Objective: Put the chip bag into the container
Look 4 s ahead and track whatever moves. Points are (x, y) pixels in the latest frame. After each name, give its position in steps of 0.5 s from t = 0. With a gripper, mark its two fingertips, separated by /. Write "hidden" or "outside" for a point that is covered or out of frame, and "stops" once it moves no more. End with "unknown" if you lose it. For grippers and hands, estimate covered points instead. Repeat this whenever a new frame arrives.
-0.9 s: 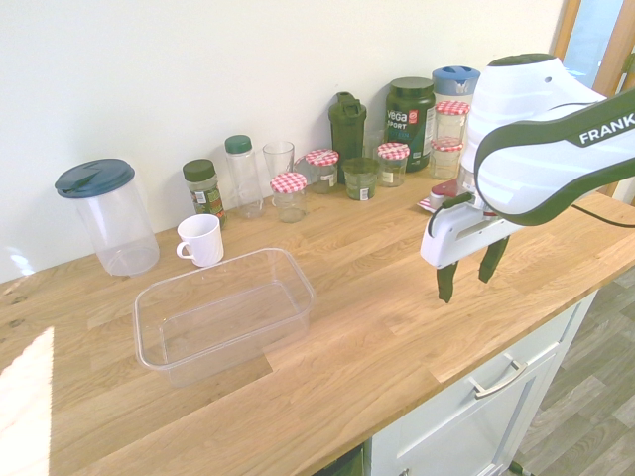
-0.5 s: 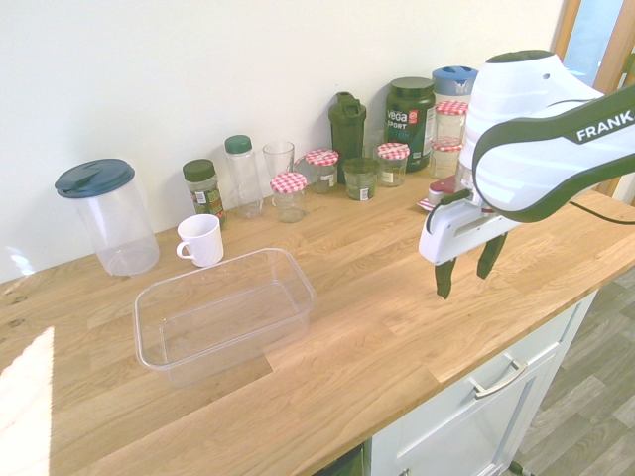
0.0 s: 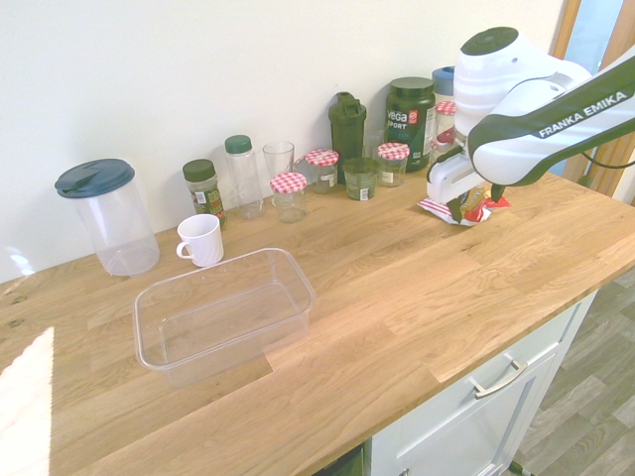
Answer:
red and white chip bag: (463, 204) (466, 207) (468, 209) (470, 211) (471, 211) (469, 208) (426, 193) (318, 216) (247, 278)
robot gripper: (458, 222)/(495, 202) (451, 224)/(487, 205) (446, 228)/(482, 208) (448, 231)/(481, 212) (453, 228)/(476, 215) (461, 220)/(471, 213) (423, 195)/(429, 190) (309, 219)/(315, 214) (231, 285)/(238, 280)

